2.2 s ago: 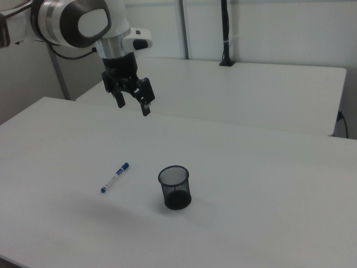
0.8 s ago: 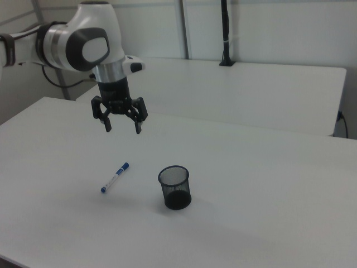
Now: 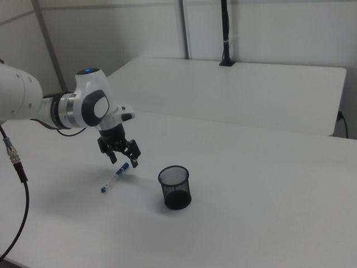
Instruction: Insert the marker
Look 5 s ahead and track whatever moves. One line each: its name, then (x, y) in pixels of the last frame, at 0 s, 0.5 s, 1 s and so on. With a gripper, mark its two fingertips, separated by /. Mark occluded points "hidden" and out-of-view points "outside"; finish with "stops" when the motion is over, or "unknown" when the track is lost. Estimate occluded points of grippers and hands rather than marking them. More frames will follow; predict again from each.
blue and white marker: (115, 178) (115, 178) (124, 166) (139, 149) (154, 133) (178, 150) (178, 170) (174, 181) stops
gripper: (136, 167)/(116, 163) (133, 171)/(118, 167) (129, 171)/(124, 170) (135, 152)/(131, 151) (169, 121)/(164, 121) (193, 131)/(189, 131) (190, 144)/(185, 143) (194, 142)/(179, 139) (193, 130)/(172, 123) (193, 130)/(172, 123) (191, 134)/(171, 126)

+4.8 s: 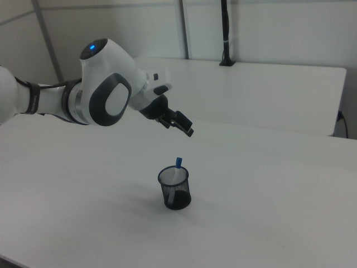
gripper: (193, 130)/(172, 123) (189, 136)/(169, 128) (189, 136)/(169, 128) (181, 151)/(162, 142) (178, 153)/(160, 143) (178, 153)/(160, 143) (178, 153)/(160, 143) (169, 157)/(151, 147) (144, 116)/(126, 107) (146, 118)/(128, 109) (146, 112)/(127, 104)

